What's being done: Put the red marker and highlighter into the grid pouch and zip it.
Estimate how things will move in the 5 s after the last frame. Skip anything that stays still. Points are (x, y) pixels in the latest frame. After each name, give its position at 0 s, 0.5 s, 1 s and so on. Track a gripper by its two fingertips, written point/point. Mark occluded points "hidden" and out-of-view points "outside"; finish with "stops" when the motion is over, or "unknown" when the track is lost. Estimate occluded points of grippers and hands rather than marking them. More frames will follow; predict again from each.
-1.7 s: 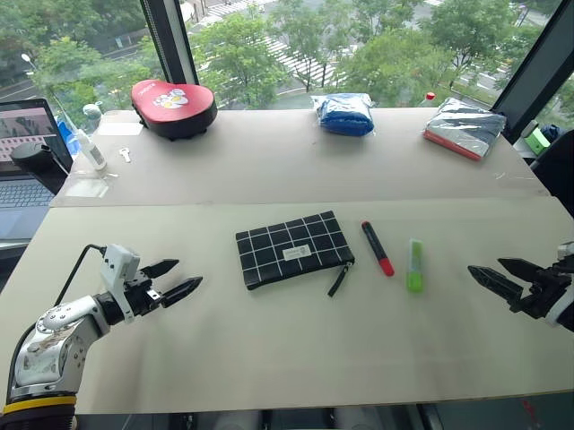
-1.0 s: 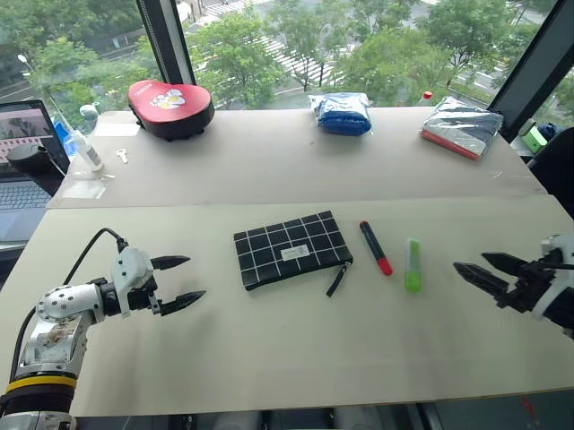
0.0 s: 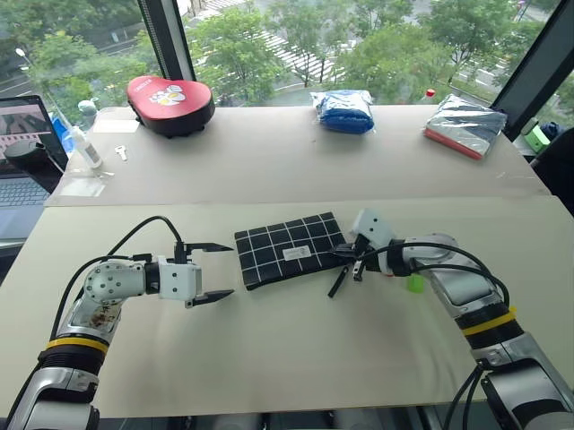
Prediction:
black grid pouch: (294, 249) (294, 250) (293, 251) (293, 251) (294, 248) (295, 248) (293, 246) (292, 234) (292, 219) (291, 218) (289, 216)
left gripper: (234, 249)/(235, 290) (249, 250)/(247, 290) (259, 252)/(255, 293) (259, 256)/(254, 297) (274, 243)/(271, 281) (285, 253)/(282, 279) (281, 263)/(280, 271) (281, 248)/(281, 253) (283, 228)/(284, 234) (282, 227)/(283, 232) (280, 225)/(281, 230)
right gripper: (328, 252)/(333, 248) (329, 253)/(333, 249) (329, 254)/(333, 250) (329, 255)/(333, 251) (331, 255)/(335, 252) (331, 257)/(334, 253) (327, 243)/(332, 239) (330, 232)/(342, 225) (335, 224)/(355, 212) (330, 218)/(342, 211) (323, 217)/(326, 213)

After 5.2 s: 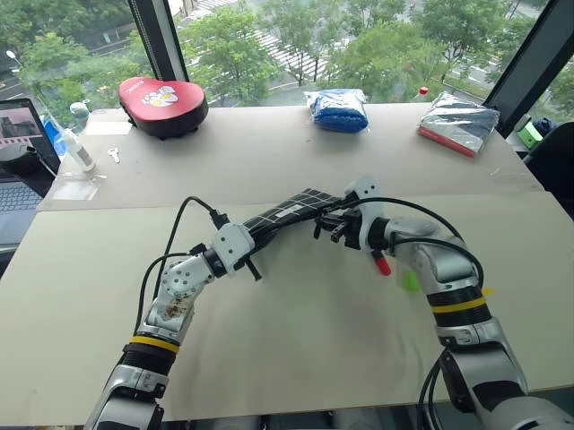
black grid pouch: (289, 216) (288, 215) (299, 217) (309, 216) (310, 216) (305, 216) (305, 218) (309, 221) (307, 223) (308, 224) (300, 225)
green highlighter: (415, 266) hidden (415, 266) (415, 266) (415, 266) (418, 265) (414, 256) (384, 244) (379, 233) (373, 232) (344, 231)
left gripper: (280, 225)/(281, 230) (279, 222)/(281, 228) (291, 224)/(293, 230) (300, 224)/(302, 229) (302, 223)/(304, 229) (298, 225)/(300, 230) (297, 226)/(299, 232) (298, 229)/(299, 234) (296, 232)/(298, 238) stops
right gripper: (315, 220)/(318, 217) (275, 236)/(278, 231) (346, 246)/(351, 230) (396, 250)/(416, 242) (402, 259)/(426, 254) (404, 262)/(421, 259) (401, 253)/(414, 248) (373, 248)/(380, 235) (368, 240)/(376, 225) (363, 239)/(369, 225) (330, 239)/(334, 224)

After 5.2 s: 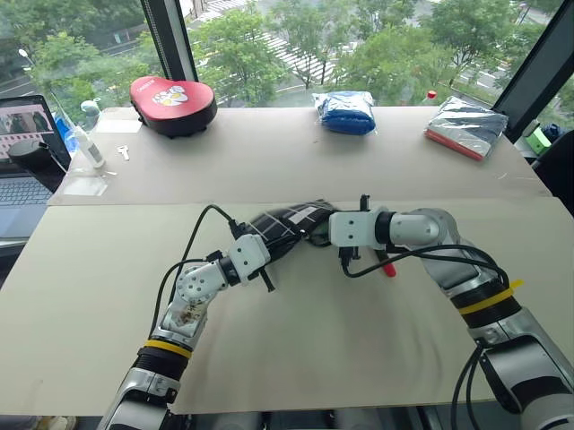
black grid pouch: (294, 226) (303, 211) (301, 232) (310, 227) stops
red marker: (378, 249) (378, 249) (378, 249) (378, 249) (378, 249) (381, 247) (392, 241) (374, 240) (357, 239) hidden hidden
green highlighter: (328, 230) (345, 222) (321, 240) (328, 229) hidden hidden hidden hidden hidden hidden hidden
right gripper: (311, 238)/(314, 224) (331, 229)/(335, 214) (303, 247)/(305, 233) (332, 244)/(343, 215) (371, 248)/(393, 230) (373, 251)/(394, 239) (386, 244)/(397, 239) (373, 245)/(379, 236) (359, 246)/(361, 233) (324, 244)/(326, 230) (320, 244)/(323, 219)

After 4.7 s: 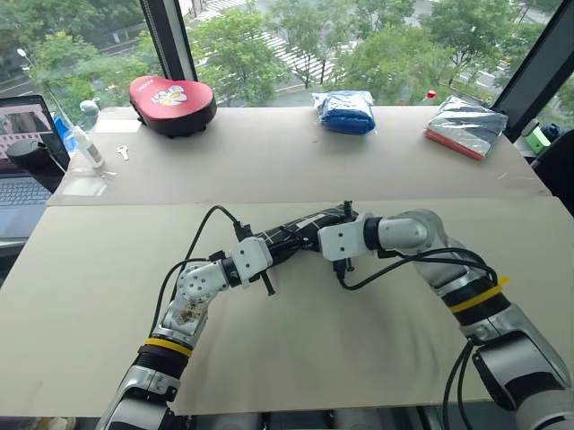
black grid pouch: (308, 231) (312, 229) (320, 234) (309, 236) stops
left gripper: (303, 239)/(305, 245) (303, 236)/(305, 241) (309, 241)/(311, 246) (305, 251)/(306, 257) (304, 258)/(305, 263) (304, 260)/(305, 265) (305, 259)/(306, 265) (307, 259)/(308, 264) (308, 255)/(309, 260) stops
right gripper: (299, 245)/(300, 233) (334, 244)/(338, 210) (291, 201)/(306, 183) (288, 232)/(296, 224) (285, 252)/(293, 246) (277, 262)/(283, 257) (274, 264)/(278, 260) (278, 263)/(282, 259) (289, 249)/(293, 245) (294, 236)/(299, 232) (284, 245)/(291, 240)

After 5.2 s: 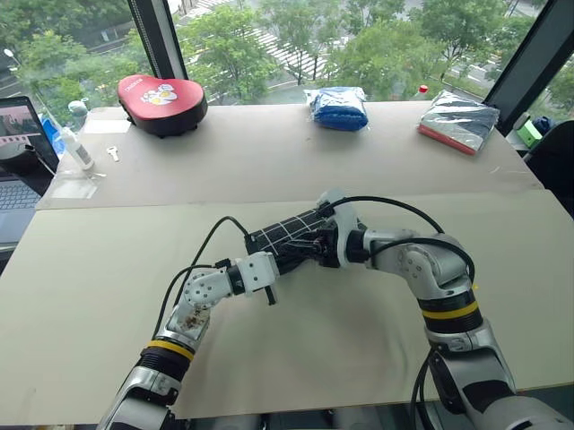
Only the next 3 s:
black grid pouch: (307, 236) (307, 234) (307, 227) (323, 229) (319, 237) (327, 250) (330, 260)
left gripper: (307, 253)/(308, 258) (308, 251)/(309, 256) (308, 245)/(309, 251) (316, 247)/(317, 253) (309, 255)/(309, 260) (281, 244)/(288, 253) (241, 227)/(257, 241)
right gripper: (280, 249)/(287, 244) (293, 241)/(297, 237) (345, 205)/(347, 201) (386, 204)/(388, 200) (415, 229)/(425, 225) (438, 256)/(448, 250) (457, 245)/(469, 241)

